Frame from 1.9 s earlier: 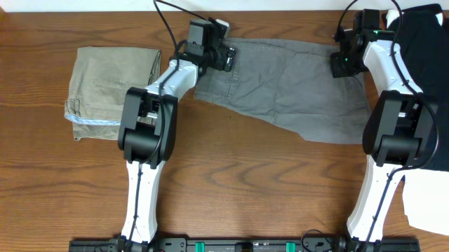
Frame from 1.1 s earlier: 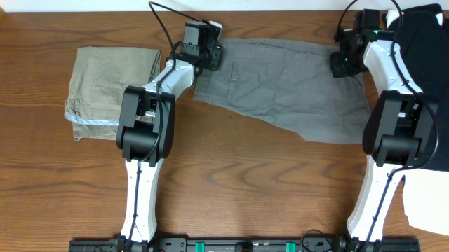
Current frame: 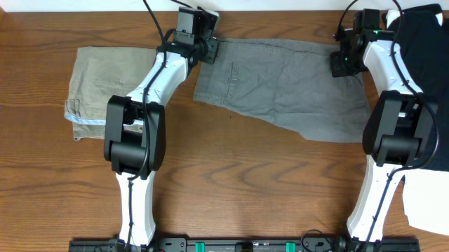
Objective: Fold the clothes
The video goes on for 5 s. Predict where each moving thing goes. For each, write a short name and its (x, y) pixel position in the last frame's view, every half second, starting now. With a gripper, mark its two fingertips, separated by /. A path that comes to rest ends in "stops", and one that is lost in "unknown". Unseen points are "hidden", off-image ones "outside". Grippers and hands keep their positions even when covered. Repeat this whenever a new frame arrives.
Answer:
grey shorts: (289, 85) (289, 85) (289, 85) (289, 85) (289, 85) (289, 84) (289, 85) (288, 87) (276, 95) (264, 105) (264, 112)
robot's left gripper: (205, 39)/(216, 44) (200, 44)/(213, 50) (207, 46)/(221, 52) (211, 50)/(219, 54) (215, 50)/(215, 50) (213, 44)/(214, 44) (207, 49)/(208, 50) (198, 73)/(198, 73) (185, 108)/(185, 108) (173, 145)/(174, 145) (153, 166)/(184, 168)
robot's right gripper: (338, 70)/(338, 70) (337, 70)/(337, 70) (337, 70)/(337, 70) (337, 70)/(337, 70) (337, 68)/(337, 68) (337, 66)/(337, 66) (345, 64)/(345, 64) (346, 87)/(346, 87) (332, 122)/(332, 122) (338, 160)/(338, 160) (331, 161)/(349, 166)

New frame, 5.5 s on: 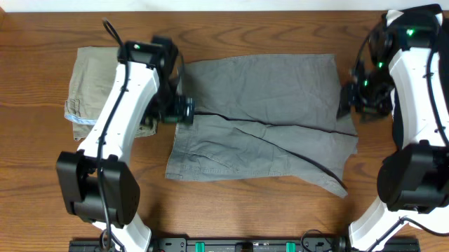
grey shorts: (264, 119) (264, 119) (264, 117) (267, 98) (269, 84) (269, 81) (269, 81) (269, 81) (269, 84) (265, 93) (261, 102)
robot's left gripper: (158, 120)/(189, 121) (188, 98)/(189, 98) (194, 105)/(195, 105) (203, 78)/(203, 78) (208, 57)/(209, 57) (192, 56)/(196, 56) (183, 83)/(200, 83) (179, 105)/(196, 103) (192, 117)/(192, 117) (186, 137)/(187, 136) (174, 159)/(174, 159)
robot's right gripper: (339, 112)/(357, 115) (333, 89)/(335, 89) (313, 101)/(313, 101) (308, 73)/(308, 73) (311, 51)/(315, 51) (317, 60)/(336, 60) (332, 77)/(358, 79) (332, 78)/(359, 80) (332, 78)/(359, 80) (332, 84)/(360, 87) (332, 85)/(361, 88)

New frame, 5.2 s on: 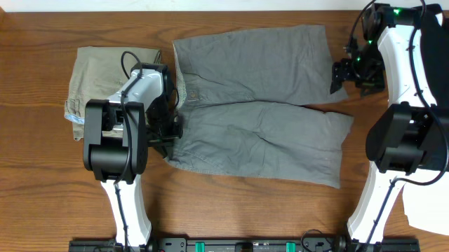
grey shorts: (260, 106) (260, 106) (261, 104) (262, 103) (262, 102) (262, 101) (261, 99) (262, 97) stops
robot's left gripper: (169, 159)/(173, 159) (164, 153)/(178, 151) (185, 125)/(197, 124) (193, 111)/(205, 111) (190, 110)/(199, 110) (188, 103)/(194, 104) (189, 106)/(191, 106) (190, 102)/(191, 102) (209, 87)/(211, 87) (232, 89)/(233, 89) (233, 107)/(235, 107)
robot's right gripper: (332, 93)/(358, 96) (334, 117)/(334, 117) (332, 114)/(332, 114) (335, 100)/(335, 100) (342, 97)/(342, 97) (355, 98)/(355, 98) (339, 128)/(339, 128) (341, 109)/(341, 109) (312, 81)/(312, 81) (264, 83)/(264, 83) (279, 107)/(279, 107)

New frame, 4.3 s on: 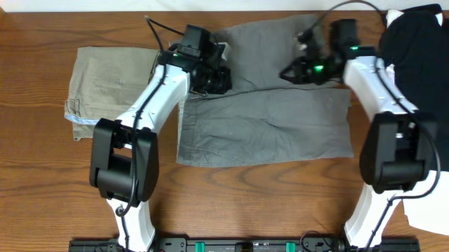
grey shorts: (263, 94) (263, 94) (266, 96) (269, 97) (269, 97) (269, 97) (270, 97) (274, 103) stops
robot's left gripper: (232, 85)/(233, 85) (233, 105)/(234, 105) (235, 107)/(237, 107) (236, 108)/(237, 108) (225, 103)/(225, 103) (202, 76)/(204, 76) (193, 80)/(196, 80) (190, 82)/(193, 82) (193, 67)/(196, 67) (201, 56)/(201, 56) (202, 66)/(202, 66)
robot's right gripper: (276, 75)/(276, 75) (269, 99)/(269, 99) (290, 110)/(290, 110) (322, 110)/(322, 110) (348, 98)/(348, 98) (348, 60)/(348, 60) (339, 77)/(339, 77) (350, 95)/(350, 95) (341, 86)/(341, 86) (338, 35)/(338, 35) (332, 43)/(332, 43)

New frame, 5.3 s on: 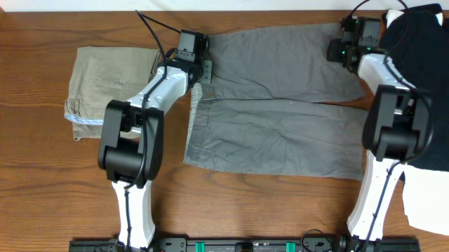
robot's left gripper: (201, 68)/(202, 68) (179, 76)/(183, 77) (174, 115)/(183, 115) (172, 124)/(185, 123) (173, 122)/(186, 120) (174, 117)/(187, 115) (174, 116)/(188, 114) (175, 111)/(189, 109) stops
robot's right gripper: (331, 48)/(334, 48) (358, 76)/(360, 77) (372, 137)/(377, 140) (356, 172)/(361, 176) (356, 176)/(362, 183) (363, 168)/(372, 179) (358, 166)/(373, 189) (354, 175)/(367, 198) (351, 168)/(360, 190) (353, 165)/(360, 185) (352, 168)/(358, 186)

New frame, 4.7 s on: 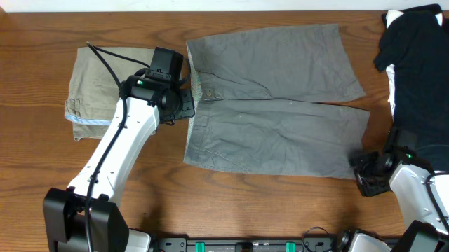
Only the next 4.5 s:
robot's left gripper: (175, 110)/(189, 108) (175, 109)/(189, 107) (175, 111)/(189, 109) (178, 141)/(190, 136) (186, 157)/(197, 151) (186, 162)/(200, 153) (185, 169)/(199, 159) (188, 166)/(202, 157) (195, 161)/(196, 161) (195, 154)/(196, 154)
robot's right gripper: (353, 166)/(360, 184) (352, 168)/(358, 185) (354, 177)/(354, 177) (355, 176)/(355, 176) (355, 176)/(355, 177) (354, 176)/(355, 177) (354, 175)/(355, 176) (354, 175)/(355, 176) (352, 175)/(352, 175) (363, 165)/(363, 165)

